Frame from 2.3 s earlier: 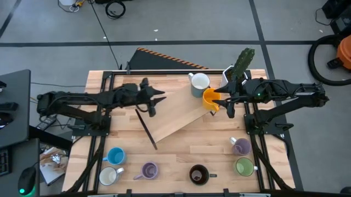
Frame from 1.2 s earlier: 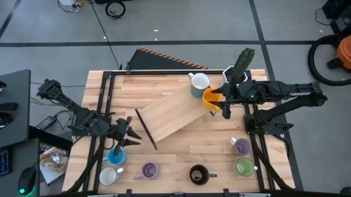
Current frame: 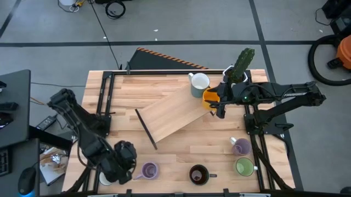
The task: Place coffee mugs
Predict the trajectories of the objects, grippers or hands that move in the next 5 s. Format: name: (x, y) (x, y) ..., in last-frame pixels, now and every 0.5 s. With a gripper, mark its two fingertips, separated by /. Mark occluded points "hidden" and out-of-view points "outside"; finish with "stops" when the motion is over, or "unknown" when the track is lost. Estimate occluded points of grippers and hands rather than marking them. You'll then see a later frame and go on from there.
ribbed lavender mug: (149, 171) (149, 171) (149, 171) (149, 171) (149, 170) (149, 167) (147, 165) (146, 160) (149, 144) (157, 121) (169, 97)
robot's left gripper: (134, 164)/(135, 167) (134, 171)/(137, 177) (137, 173)/(140, 180) (139, 172)/(141, 179) (140, 173)/(141, 177) (140, 173)/(140, 173) (136, 168)/(136, 169) (137, 161)/(137, 162) (140, 144)/(140, 145) (150, 118)/(150, 118) (163, 96)/(163, 97)

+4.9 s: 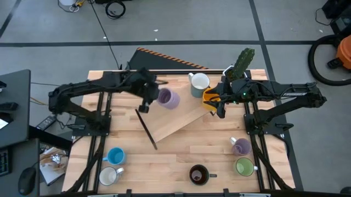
ribbed lavender mug: (168, 99) (176, 93) (178, 92) (179, 93) (181, 93) (183, 93) stops
robot's left gripper: (161, 98)/(161, 99) (170, 90)/(170, 90) (172, 89)/(171, 90) (174, 90)/(173, 90) (175, 90)/(174, 91) (178, 85)/(176, 89) (178, 81)/(176, 86) (180, 78)/(178, 83) (181, 74)/(180, 79) (181, 76)/(180, 81) (183, 79)/(181, 84)

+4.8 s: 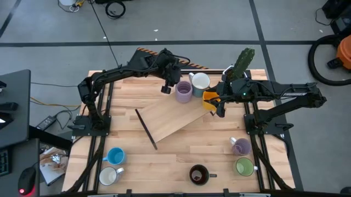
robot's left gripper: (182, 78)/(181, 83) (181, 77)/(179, 83) (176, 78)/(174, 84) (177, 75)/(176, 80) (174, 71)/(173, 77) (164, 89)/(164, 95) (150, 109)/(151, 115) (129, 144)/(130, 150) (124, 153)/(127, 158) (120, 165)/(122, 169) (118, 162)/(120, 166)

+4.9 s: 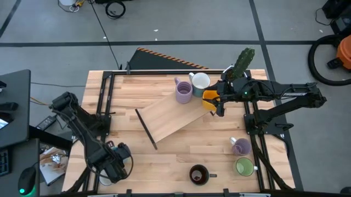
bright blue mug: (116, 156) (116, 156) (116, 156) (118, 152) (120, 142) (121, 128) (127, 116) (141, 104) (154, 96) (160, 100) (162, 100)
robot's left gripper: (118, 162)/(120, 166) (118, 160)/(120, 165) (120, 159)/(122, 164) (123, 160)/(123, 160) (118, 151)/(118, 151) (115, 136)/(115, 137) (122, 121)/(122, 122) (136, 106)/(136, 106) (151, 104)/(151, 104) (157, 104)/(156, 105) (159, 106)/(159, 107)

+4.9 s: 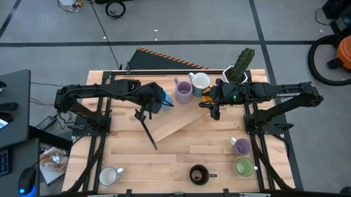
robot's left gripper: (159, 106)/(158, 107) (159, 106)/(159, 107) (159, 107)/(159, 107) (159, 107)/(159, 108) (160, 107)/(159, 109) (162, 105)/(160, 109) (166, 103)/(163, 108) (168, 101)/(166, 107) (169, 99)/(167, 105) stops

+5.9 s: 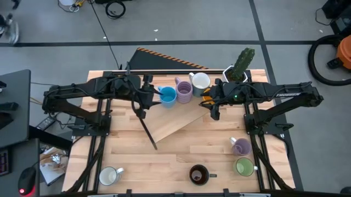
robot's left gripper: (163, 95)/(162, 102) (156, 94)/(156, 101) (148, 99)/(149, 106) (148, 106)/(147, 112) stops
robot's right gripper: (199, 105)/(200, 96) (200, 106)/(202, 96) (199, 107)/(202, 97) (202, 126)/(207, 119) (203, 147)/(208, 140) (207, 172)/(211, 166) (215, 173)/(220, 167) (216, 184)/(220, 176) (214, 181)/(217, 173) (211, 181)/(213, 173) (211, 179)/(211, 176)

